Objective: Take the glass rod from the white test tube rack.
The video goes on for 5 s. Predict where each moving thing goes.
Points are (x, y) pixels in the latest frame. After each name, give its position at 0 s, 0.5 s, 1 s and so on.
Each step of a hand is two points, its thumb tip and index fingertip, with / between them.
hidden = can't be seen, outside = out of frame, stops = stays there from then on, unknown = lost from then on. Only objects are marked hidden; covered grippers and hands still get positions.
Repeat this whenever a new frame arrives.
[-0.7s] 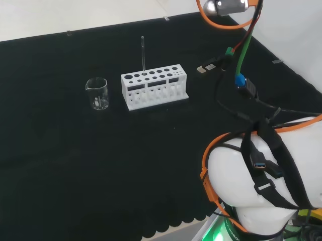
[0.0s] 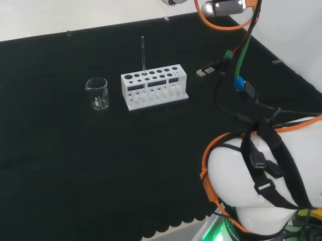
five-fingered robot hand: (170, 3)/(165, 1) outside outside outside outside outside (137, 5)/(133, 2) (136, 11)/(132, 8) (135, 17)/(131, 13) (135, 21)/(131, 18) (136, 28)/(132, 25)

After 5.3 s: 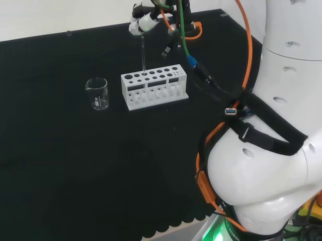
clear glass rod: (144, 65) (144, 65) (144, 65) (144, 65) (144, 65) (144, 65) (144, 65) (144, 65) (144, 65) (145, 63) (142, 50)
five-fingered robot hand: (137, 32)/(133, 29) (138, 38)/(134, 35) (139, 44)/(135, 41) (140, 47)/(136, 44) (140, 48)/(136, 45) (140, 50)/(136, 47) (142, 50)/(138, 47) (144, 50)/(140, 47) (145, 49)/(141, 46) (146, 47)/(142, 44) (143, 35)/(139, 31)

